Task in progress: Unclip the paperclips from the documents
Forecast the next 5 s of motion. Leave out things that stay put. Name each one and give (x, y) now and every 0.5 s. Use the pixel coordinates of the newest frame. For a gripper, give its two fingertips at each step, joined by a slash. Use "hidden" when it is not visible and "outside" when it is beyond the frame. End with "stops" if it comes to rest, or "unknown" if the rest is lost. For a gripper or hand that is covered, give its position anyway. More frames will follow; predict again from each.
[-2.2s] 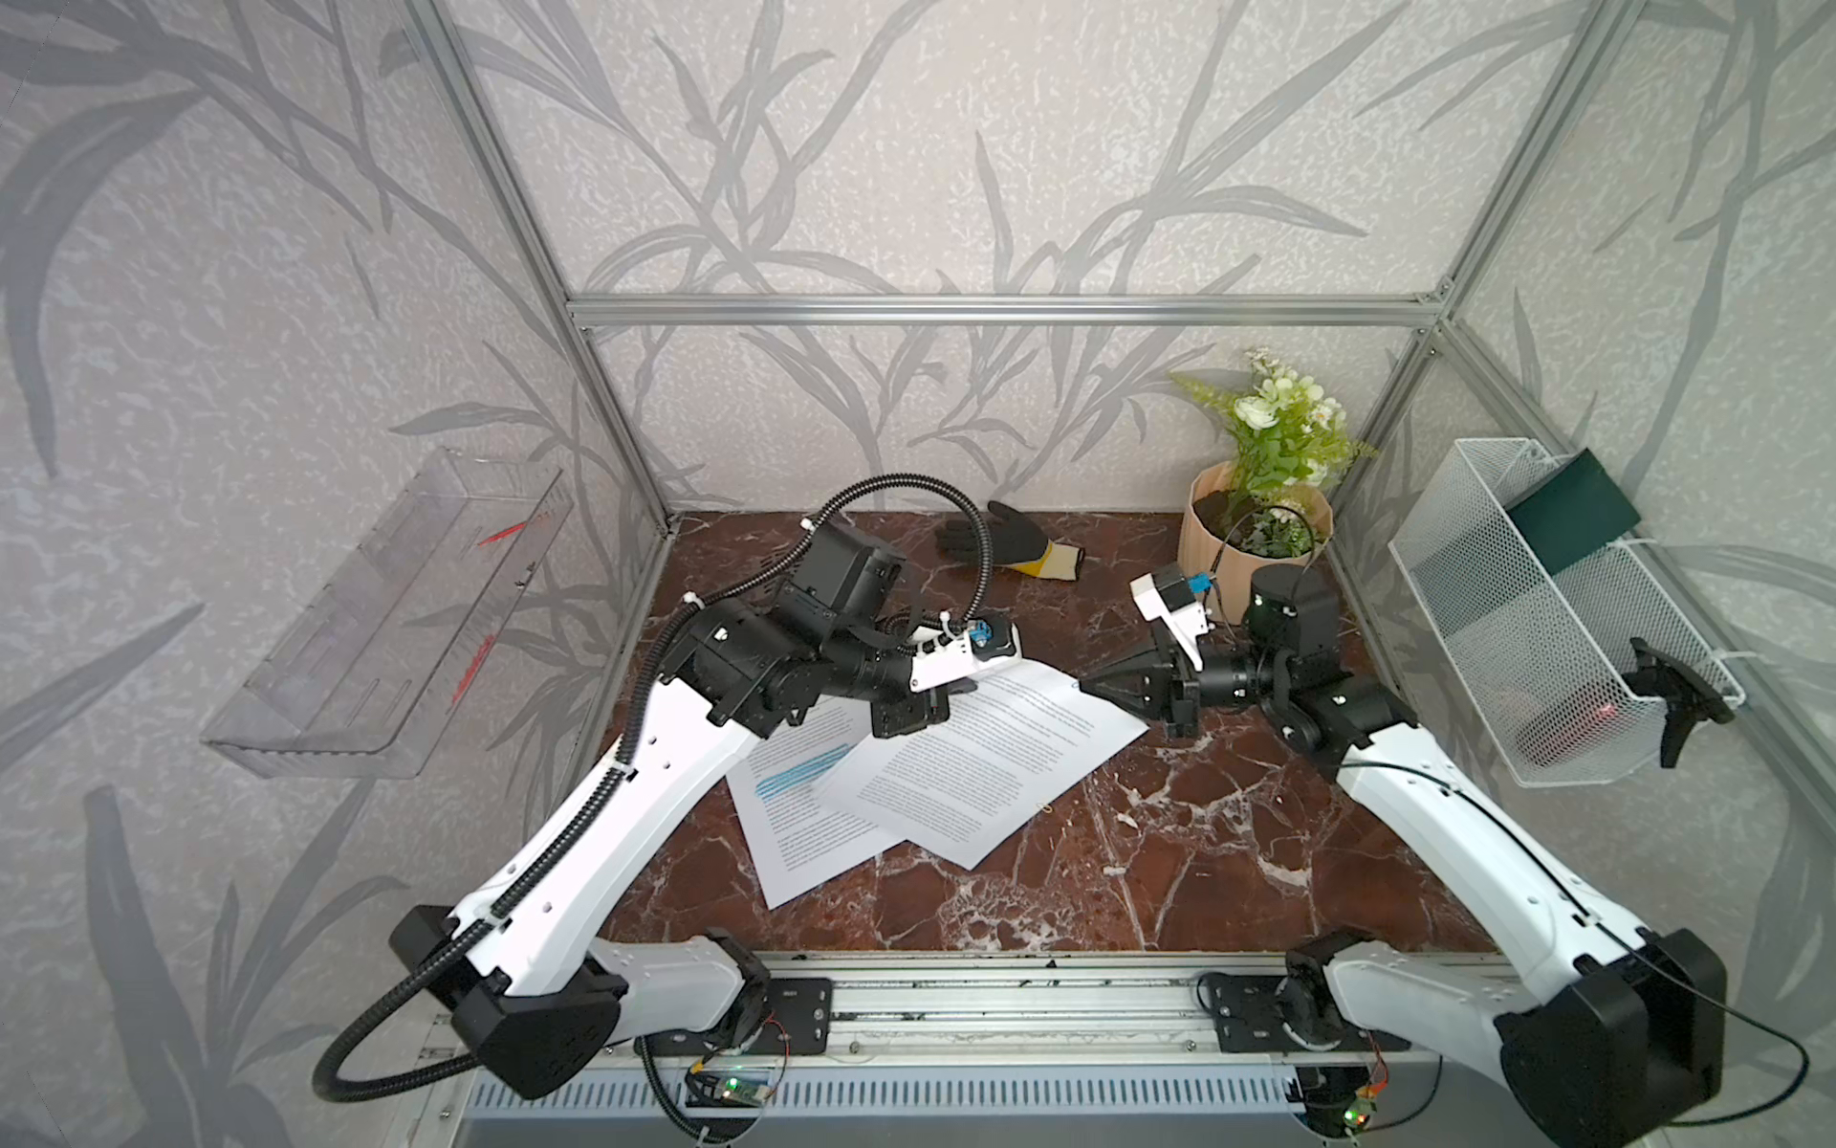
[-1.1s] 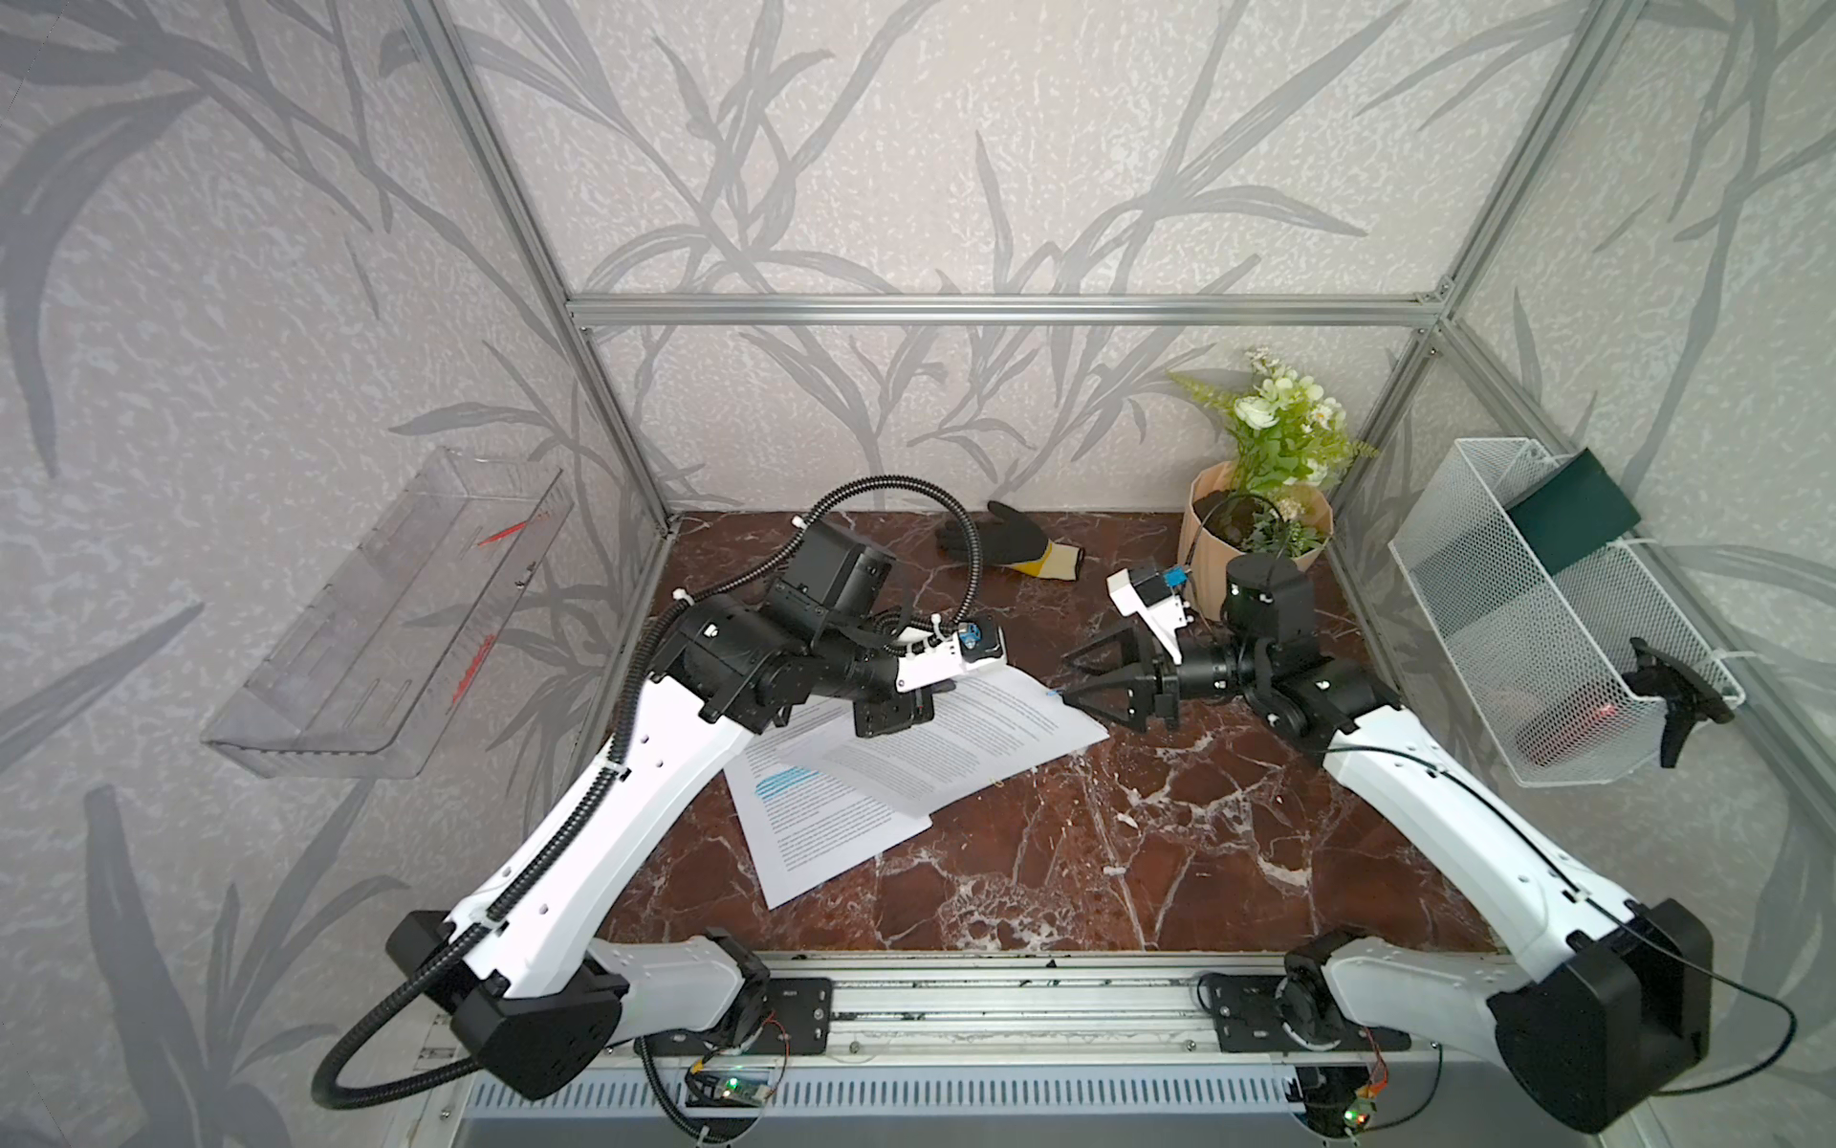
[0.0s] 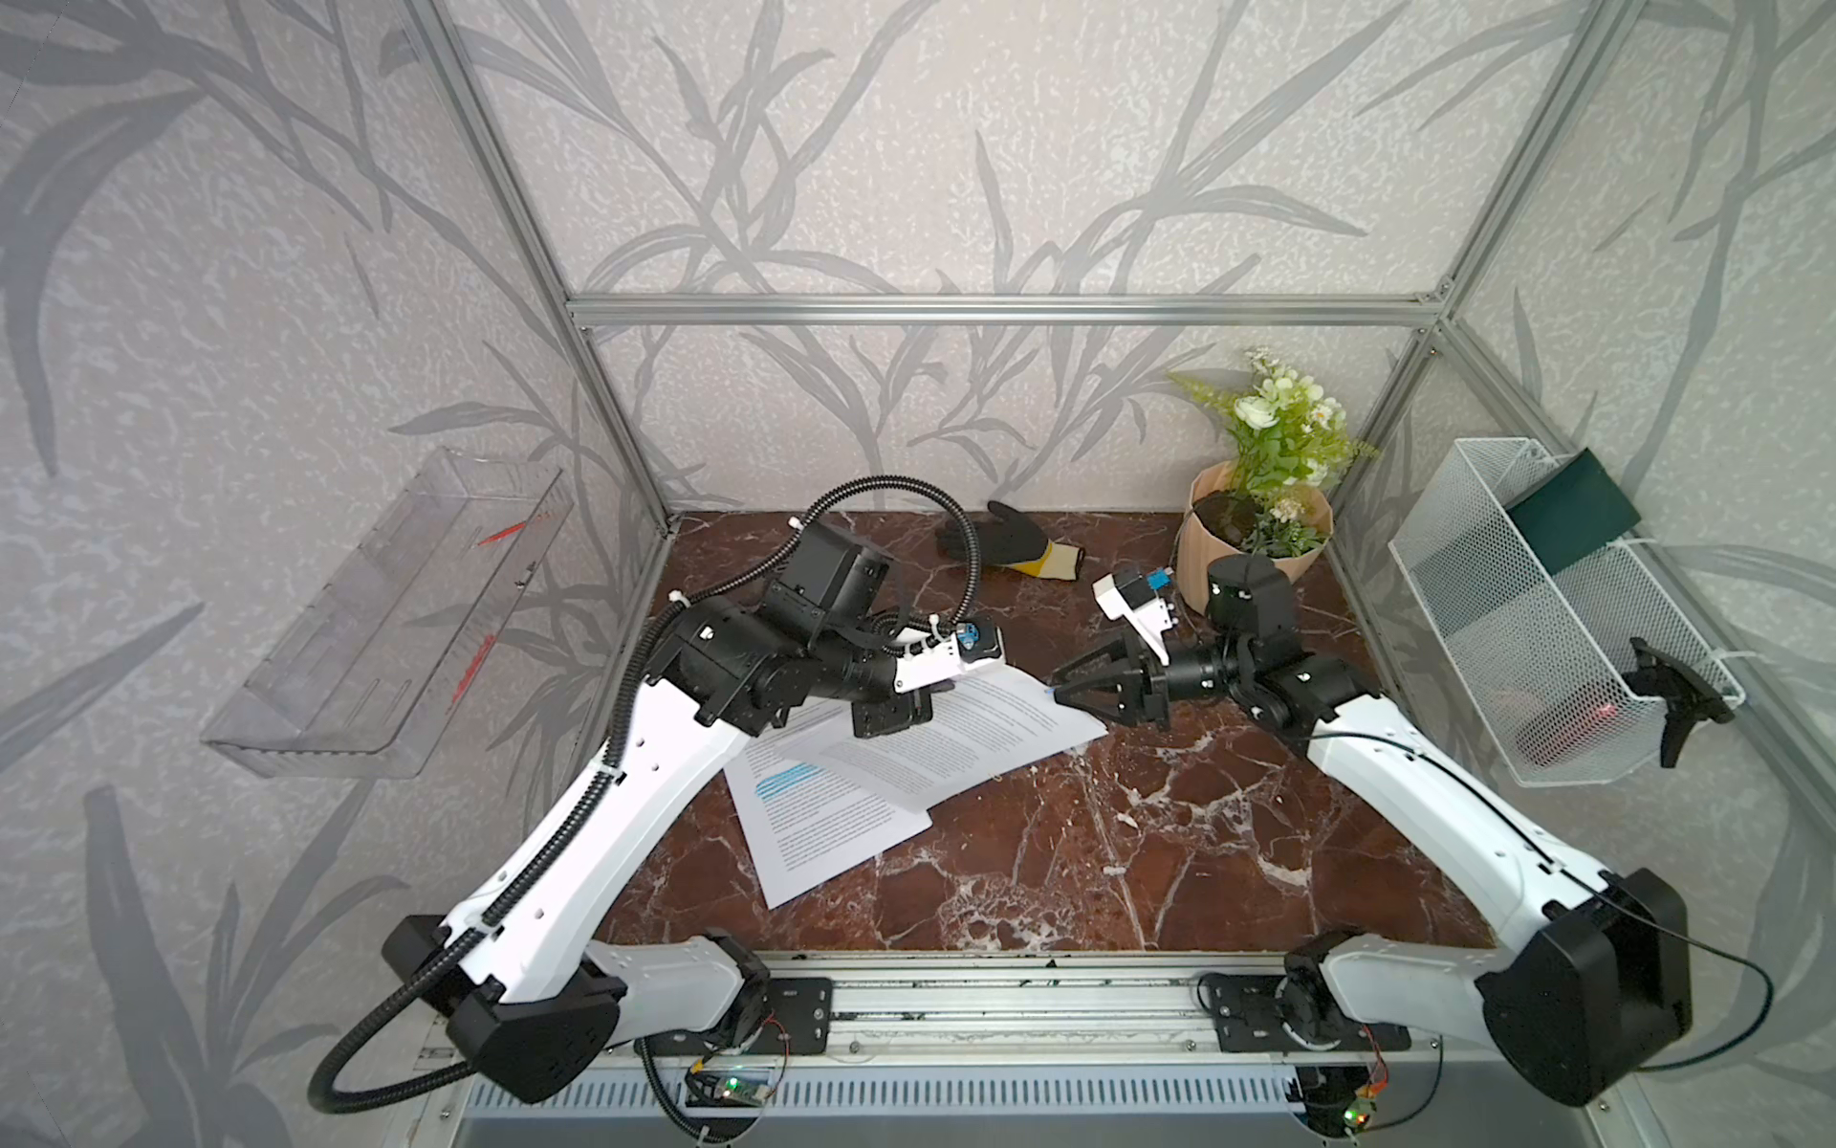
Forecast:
white printed document without highlighting: (944, 732) (941, 732) (937, 730) (938, 729) (932, 726) (935, 729) (934, 742) (928, 734) (918, 717) (852, 649) (849, 672)
small blue paperclip: (1047, 683) (1047, 683) (1045, 679) (1041, 674) (1036, 669) (1036, 666) (1046, 658) (1054, 645) (1036, 643) (970, 692) (955, 651)
robot's left gripper: (949, 684)/(949, 687) (948, 684)/(948, 687) (939, 684)/(940, 687) (941, 682)/(941, 684) (940, 684)/(940, 687) (939, 684)/(940, 687) (940, 683)/(940, 686) (943, 679)/(944, 682) (919, 662)/(919, 665) (849, 620)/(850, 622) (843, 615)/(845, 618)
robot's right gripper: (1055, 696)/(1053, 679) (1048, 694)/(1047, 687) (1055, 694)/(1056, 667) (1043, 683)/(1045, 653) (1039, 670)/(1040, 654) (1035, 666)/(1035, 662) (1040, 661)/(1040, 660) (1065, 631)/(1065, 630) (1034, 643)/(1035, 642) (972, 691)/(973, 690) (963, 670)/(975, 666)

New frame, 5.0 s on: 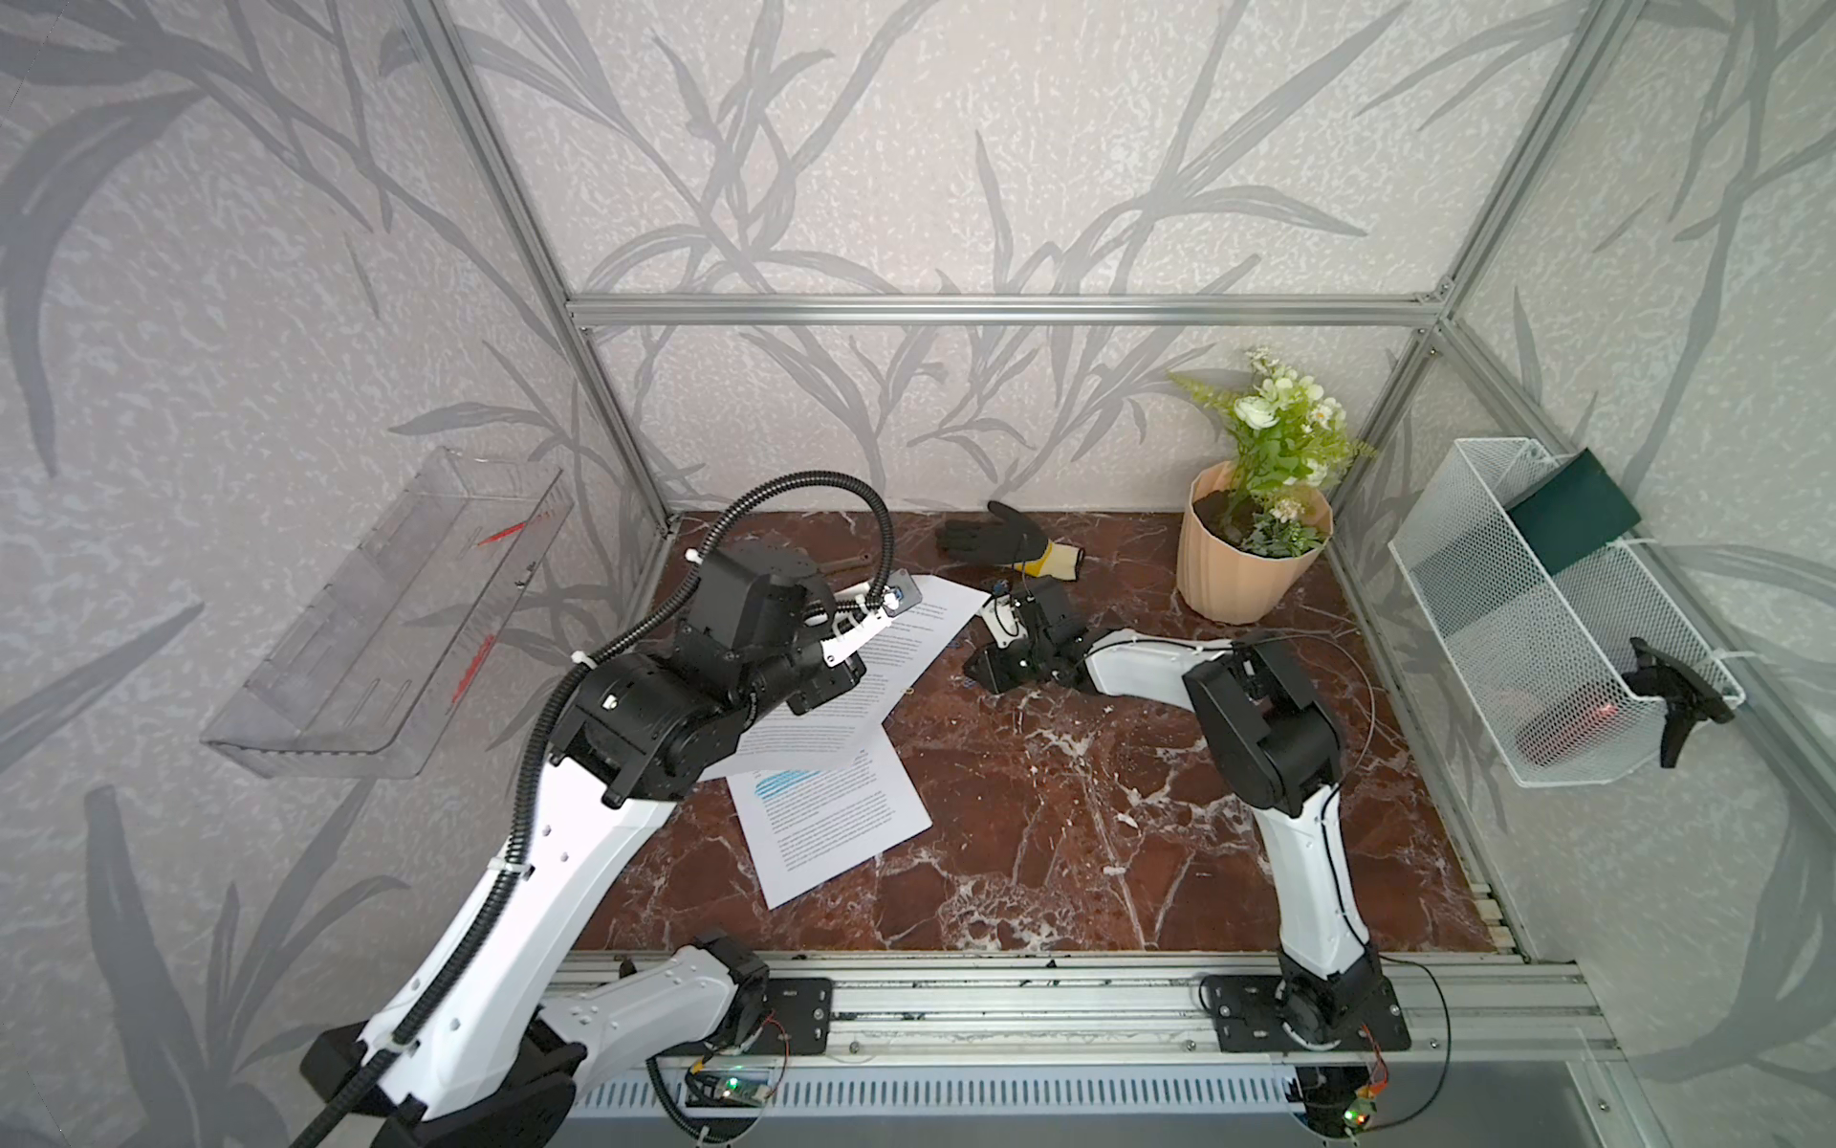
white printed document without highlighting: (849, 672) (858, 663) (918, 640) (935, 620) stops
robot's left gripper: (843, 615)/(845, 618) (856, 612)/(857, 614) (901, 589)/(903, 592) (907, 570)/(908, 572) stops
robot's right gripper: (963, 670)/(975, 666) (1000, 663)/(1024, 659) (980, 647)/(985, 627) (1011, 659)/(1014, 637) (1015, 660)/(1016, 635) (1009, 652)/(1009, 640) stops

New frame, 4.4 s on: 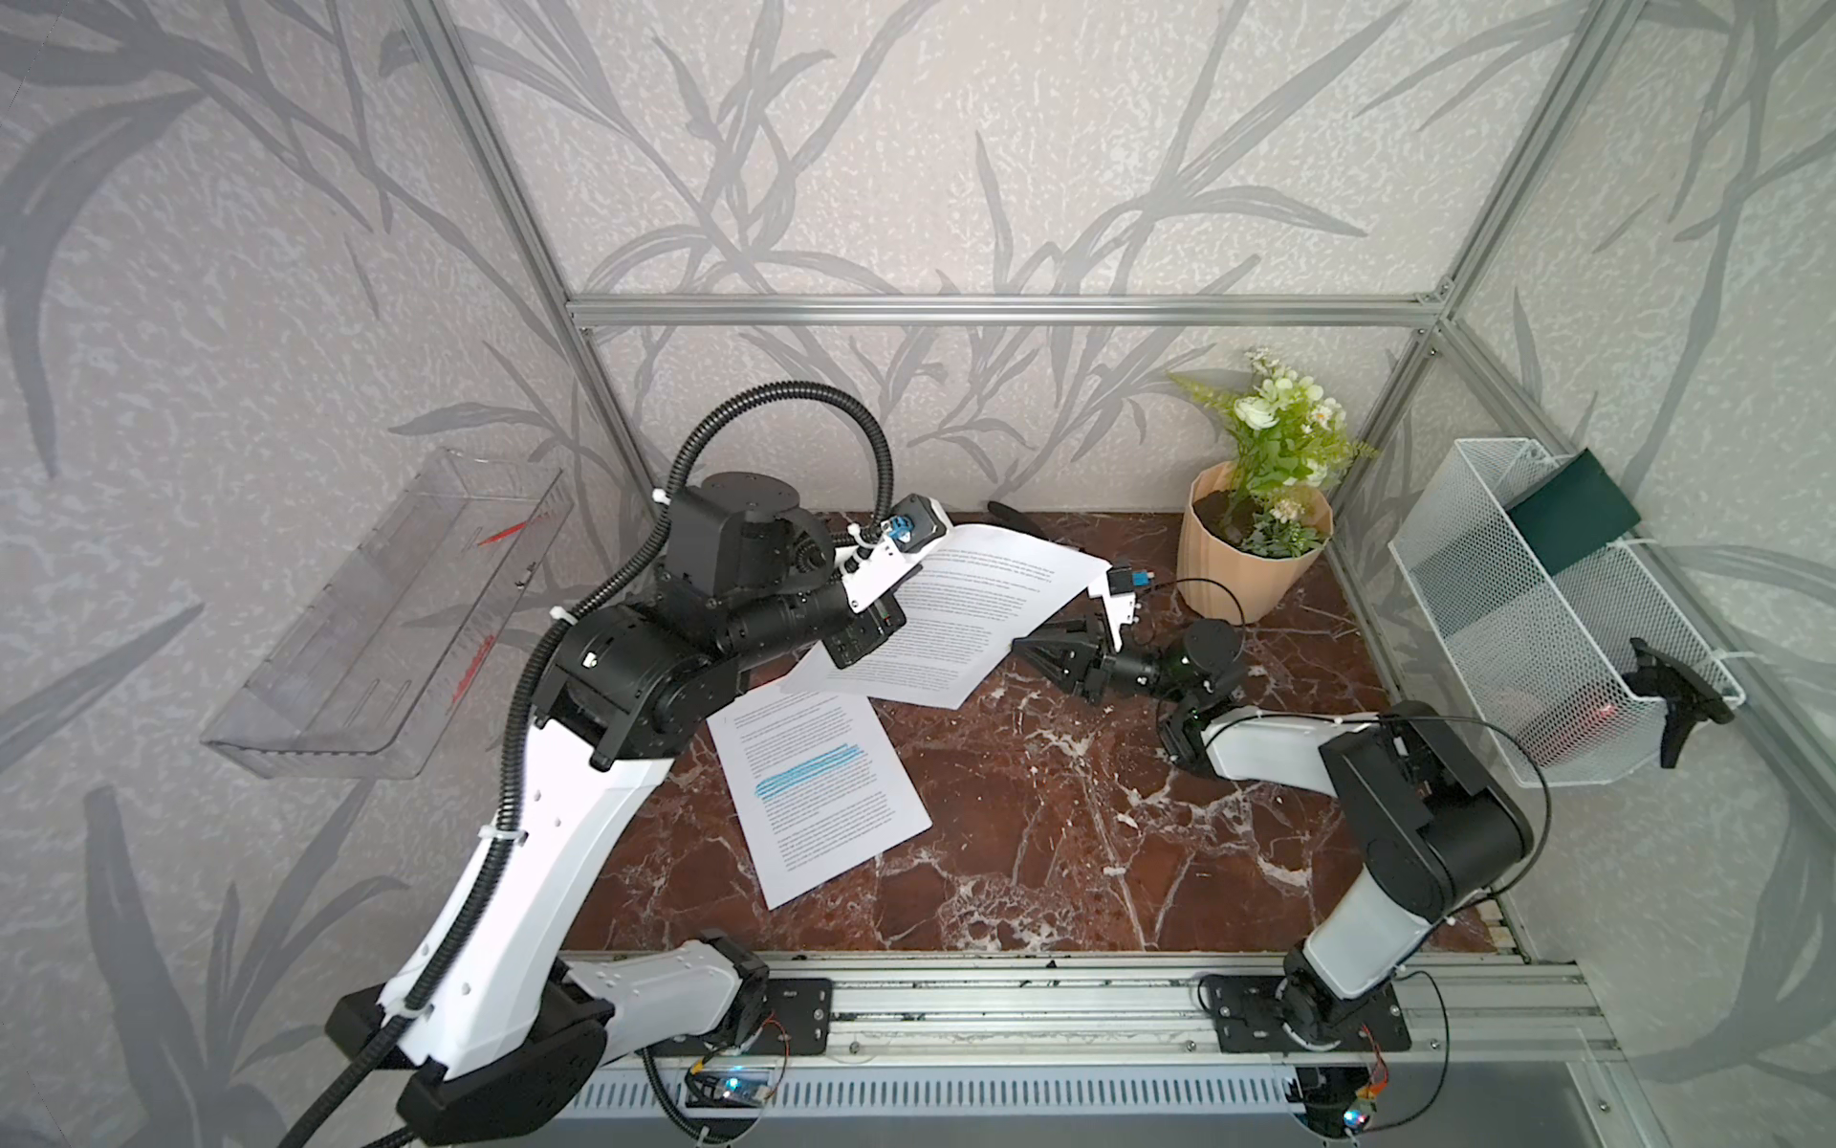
white printed document without highlighting: (944, 614) (943, 615) (942, 616) (941, 617) (936, 617) (935, 610) (957, 613) (983, 620) (1010, 626) (1098, 680) (1186, 734)
robot's left gripper: (914, 564)/(916, 567) (914, 564)/(915, 566) (912, 563)/(914, 566) (911, 563)/(913, 566) (907, 562)/(909, 565) (902, 555)/(904, 557) (901, 553)/(903, 556) (903, 558)/(904, 560) (972, 594)/(973, 596) (1130, 648)/(1132, 650) (1231, 667)/(1232, 669)
robot's right gripper: (1014, 640)/(1015, 629) (1015, 645)/(1015, 636) (1014, 642)/(1015, 639) (1014, 641)/(1014, 640) (1028, 638)/(1028, 637) (1023, 682)/(1024, 681) (1008, 705)/(1009, 704) (1002, 714)/(1027, 705) (1116, 644)/(1157, 640) (1249, 629)/(1308, 644) (1293, 579)/(1355, 599)

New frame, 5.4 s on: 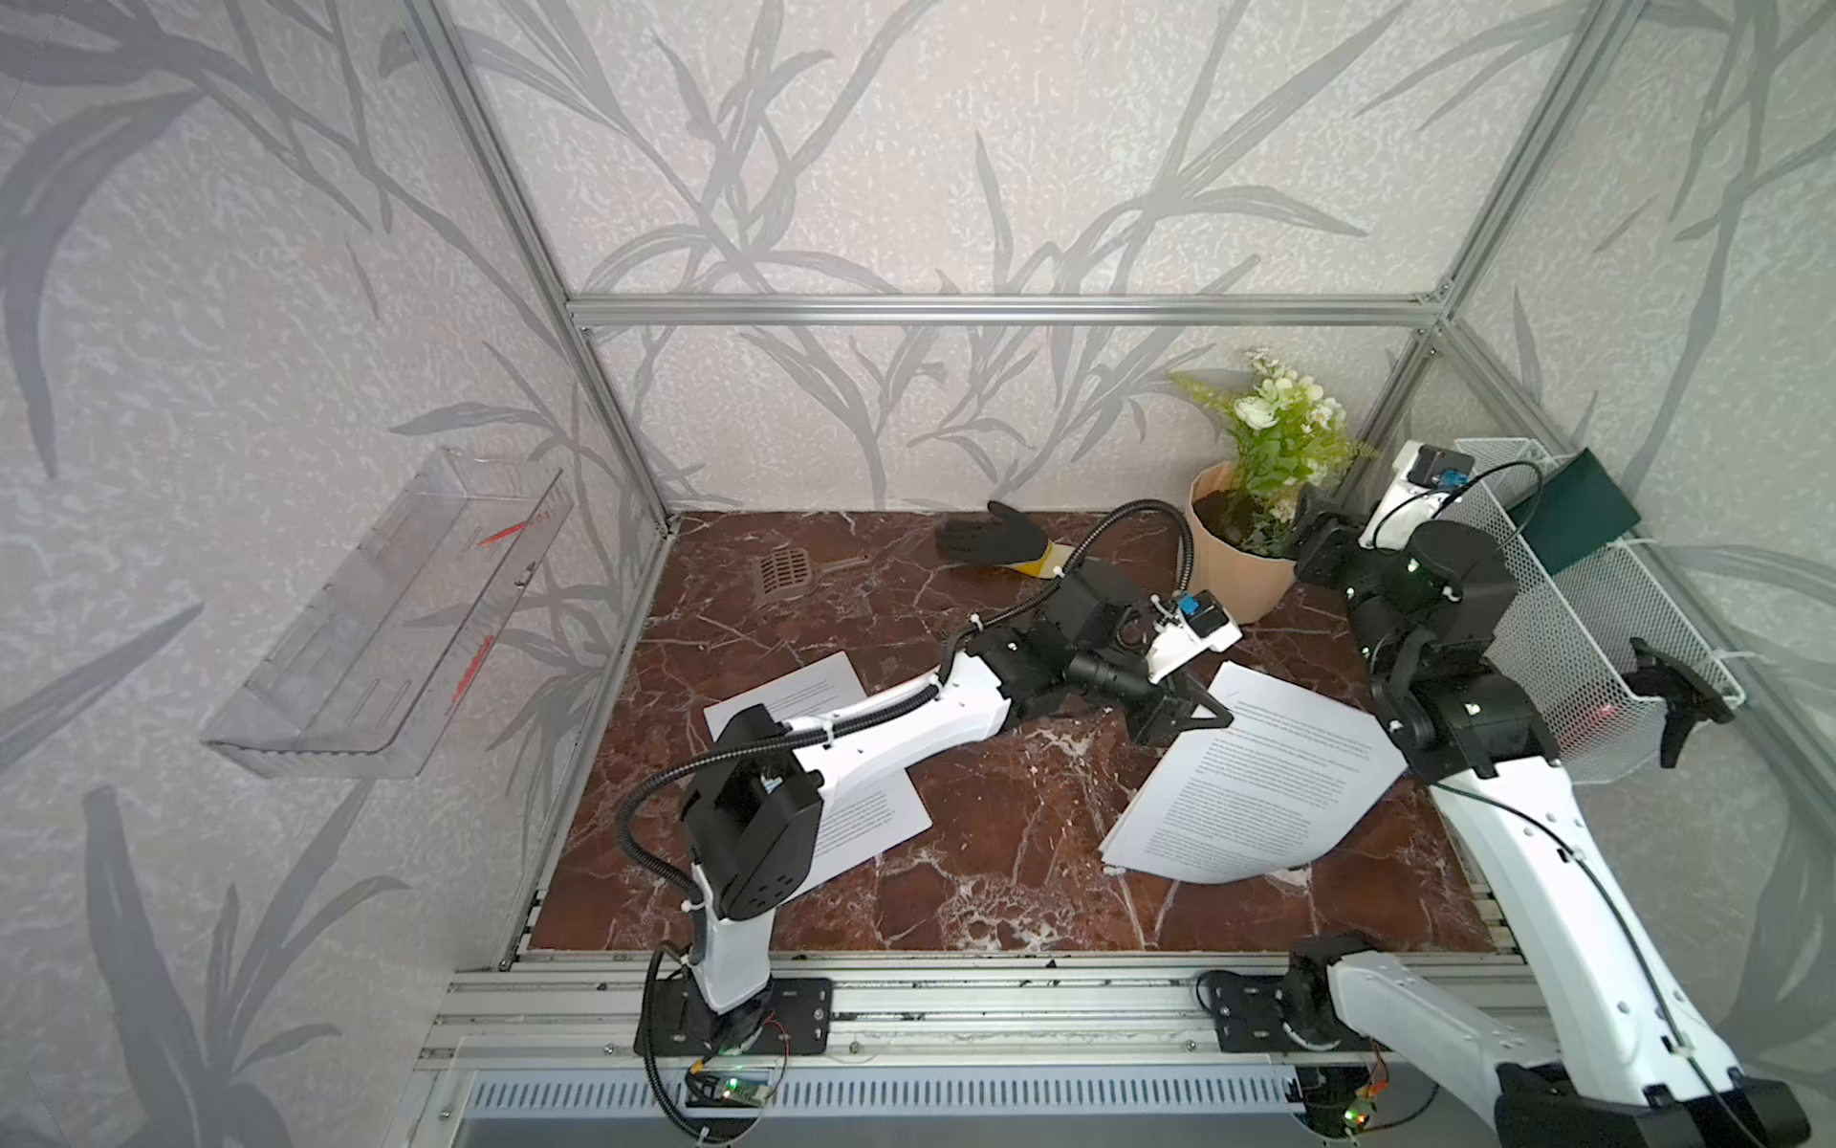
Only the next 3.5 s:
white printed document without highlighting: (1257, 778) (1223, 749) (1189, 720) stops
robot's left gripper: (1230, 719)/(1231, 721) (1191, 667)/(1192, 668) (1127, 644)/(1129, 645) (1091, 610)/(1140, 636) (880, 544)/(952, 570) (711, 704)/(783, 698) (722, 674)/(793, 666) (722, 677)/(793, 668)
robot's right gripper: (1308, 487)/(1374, 505) (1288, 485)/(1352, 500) (1269, 523)/(1331, 535) (1242, 567)/(1323, 578) (1197, 651)/(1271, 649) (1179, 675)/(1247, 670) stops

